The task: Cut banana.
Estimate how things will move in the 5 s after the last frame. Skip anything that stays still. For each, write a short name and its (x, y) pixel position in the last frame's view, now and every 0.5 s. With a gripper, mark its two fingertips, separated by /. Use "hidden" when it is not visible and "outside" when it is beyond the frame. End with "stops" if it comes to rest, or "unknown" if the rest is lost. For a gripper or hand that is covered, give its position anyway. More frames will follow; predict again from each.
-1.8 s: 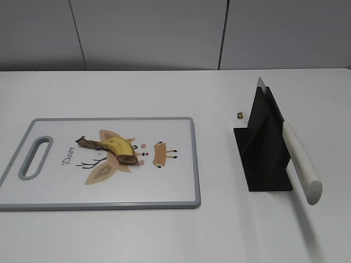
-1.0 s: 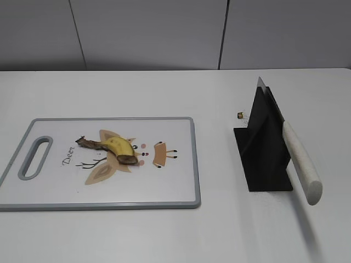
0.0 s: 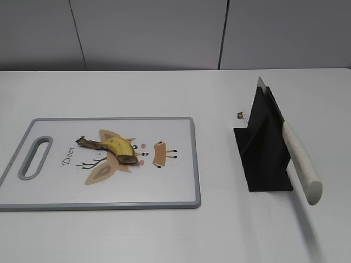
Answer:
white-handled knife: (288, 138) (288, 138) (288, 138) (288, 138) (288, 138) (288, 138) (289, 138) (294, 128) (303, 71) (294, 29) (239, 38)
robot's right gripper: outside outside (350, 176)/outside (291, 167)/(328, 165) (280, 169)/(313, 167) (279, 182)/(305, 181) (287, 182)/(299, 182) (291, 170)/(303, 170) (307, 111)/(320, 111) (321, 50)/(333, 49) (275, 56)/(280, 49)

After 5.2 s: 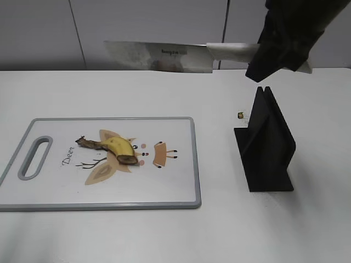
white-handled knife: (200, 57) (160, 91) (135, 105) (135, 107) (136, 112) (139, 118) (149, 128) (151, 132) (149, 133) (149, 133) (149, 139)
robot's left gripper: outside (8, 53)/(16, 88) (60, 97)/(60, 125) (70, 99)/(72, 116) (70, 116)/(70, 118) (76, 127)/(76, 129) (93, 134)/(93, 135) (96, 137)/(97, 139) (92, 136)/(92, 137) (96, 141)/(96, 143) (93, 145)/(93, 146)
robot's right gripper: (252, 74)/(254, 67) (214, 100)/(213, 92) (192, 103)/(191, 96) (190, 101)/(189, 94) (187, 103)/(187, 96) (191, 123)/(191, 117) (201, 126)/(202, 119) (201, 132)/(202, 125) (197, 136)/(198, 129) (199, 135)/(199, 129) (196, 144)/(197, 137)

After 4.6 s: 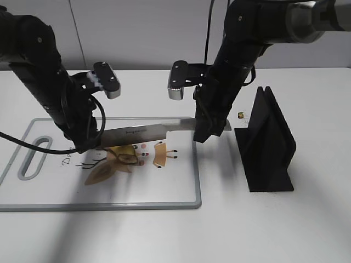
white-handled knife: (150, 133) (149, 139) (148, 146) (148, 143) (146, 136) (143, 128) (137, 101) (148, 89) (178, 66) (218, 47) (288, 33)
banana piece with stem: (114, 148) (114, 149) (114, 149) (114, 149) (116, 153) (116, 159) stops
deer-print cutting board: (103, 163) (103, 163) (103, 163) (103, 163) (103, 166) (104, 172) stops
robot's left gripper: (96, 141)/(96, 143) (93, 147)/(93, 149) (94, 158)/(94, 159) (94, 159)/(95, 161) (96, 161)/(96, 162) (86, 153)/(86, 154) (68, 117)/(68, 118) (52, 82)/(58, 107) outside/(20, 98) outside outside
robot's right gripper: (199, 135)/(200, 129) (196, 144)/(197, 138) (195, 152)/(196, 145) (194, 147)/(195, 140) (193, 136)/(194, 129) (191, 129)/(192, 122) (191, 99)/(192, 92) (199, 88)/(199, 82) (214, 72)/(216, 66) (241, 55)/(248, 51) (303, 44)/(314, 43)

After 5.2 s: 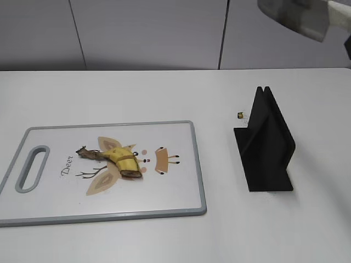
white-handled knife: (332, 23) (329, 64) (308, 88) (292, 109) (288, 117) (286, 121) stops
robot's right gripper: outside (344, 94)/outside (312, 115)/(323, 116) (294, 130)/(305, 131) (292, 140)/(302, 141) (279, 152)/(314, 154) (303, 130)/(341, 132) outside outside/(233, 85) outside outside

